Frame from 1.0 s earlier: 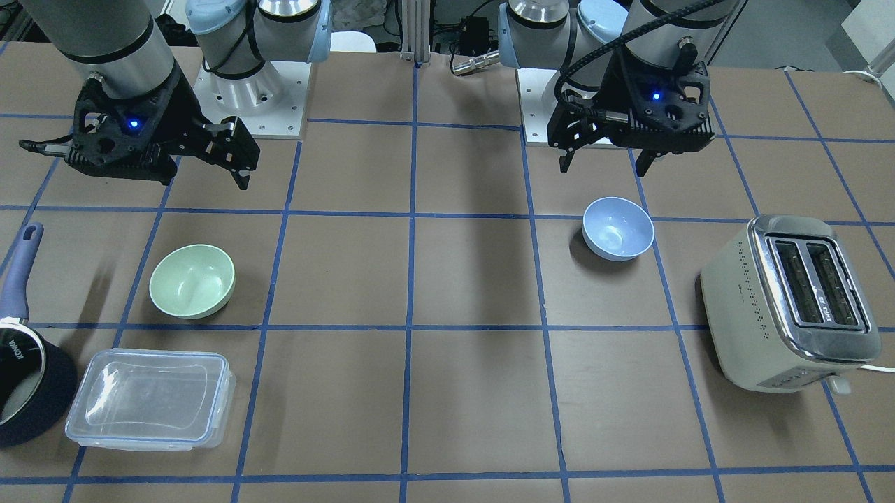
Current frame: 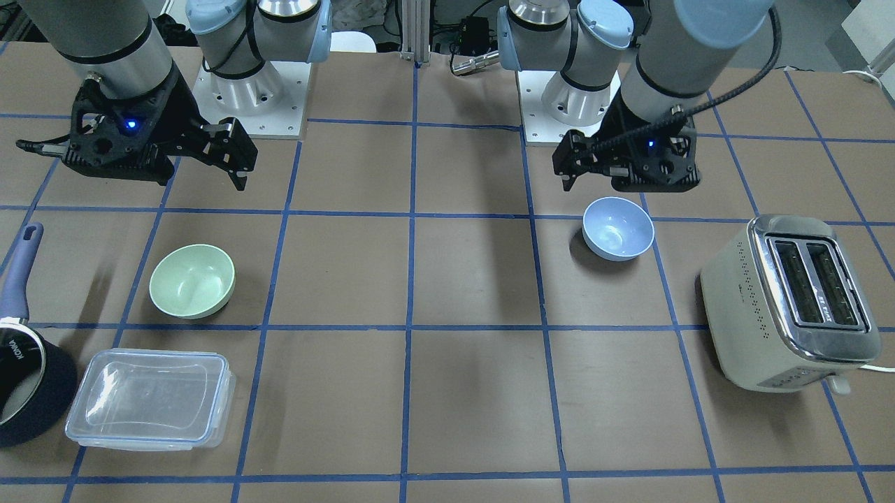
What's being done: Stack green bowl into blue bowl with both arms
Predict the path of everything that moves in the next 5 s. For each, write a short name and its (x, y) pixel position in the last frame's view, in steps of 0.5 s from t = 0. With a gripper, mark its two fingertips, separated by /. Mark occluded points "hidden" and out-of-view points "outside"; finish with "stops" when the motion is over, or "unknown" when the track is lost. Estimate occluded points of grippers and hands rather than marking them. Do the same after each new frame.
green bowl: (192, 281) (192, 281) (192, 281) (192, 281) (192, 281) (193, 277) (186, 275) (173, 275) (175, 278) (187, 282) (271, 303)
blue bowl: (618, 229) (618, 229) (618, 229) (619, 233) (621, 238) (557, 285) (500, 316) (449, 333) (416, 345) (398, 351) (398, 350)
robot's left gripper: (628, 186)/(568, 187) (612, 216)/(563, 221) (608, 225)/(563, 232) (593, 232)/(568, 236) (585, 241)/(582, 241) (527, 276)/(524, 276) (428, 332)/(426, 332) (394, 346)/(391, 347) (377, 339)/(373, 339) (433, 350)/(391, 350) (587, 322)/(524, 319)
robot's right gripper: (240, 188)/(170, 182) (159, 227)/(96, 213) (153, 281)/(98, 270) (183, 280)/(133, 275) (186, 278)/(148, 275) (173, 274)/(169, 274) (150, 274)/(147, 274) (142, 274)/(139, 274) (140, 276)/(137, 276) (151, 283)/(148, 283) (251, 290)/(248, 290)

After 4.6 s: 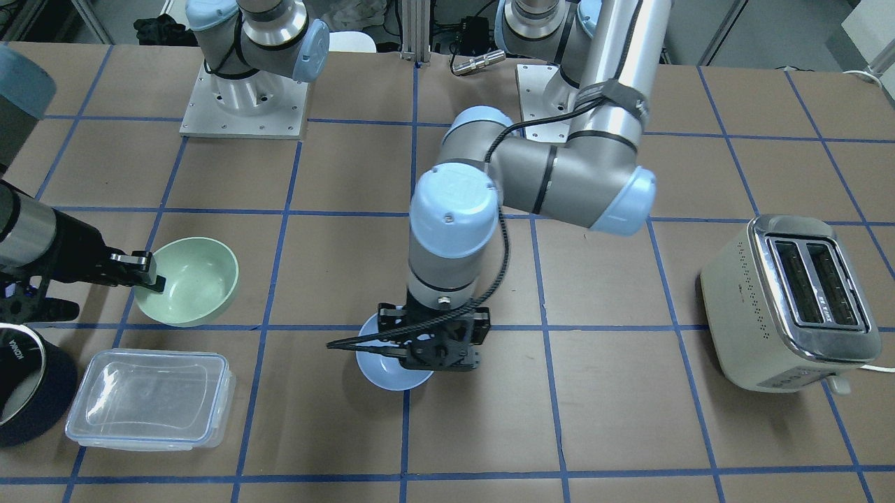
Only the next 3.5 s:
green bowl: (189, 282) (285, 307) (380, 331) (390, 339) (397, 345) stops
robot's left gripper: (452, 350)/(406, 348) (604, 315)/(540, 312) (666, 285)/(602, 282) (646, 235)/(579, 233) (648, 230)/(585, 227) (648, 229)/(584, 227) (649, 222)/(584, 220) (650, 213)/(584, 212)
robot's right gripper: (162, 285)/(159, 285) (268, 291)/(265, 292) (348, 334)/(345, 335) (365, 345)/(361, 346) (368, 339)/(330, 342) (286, 291)/(226, 287) (232, 218)/(166, 208) (231, 182)/(164, 172)

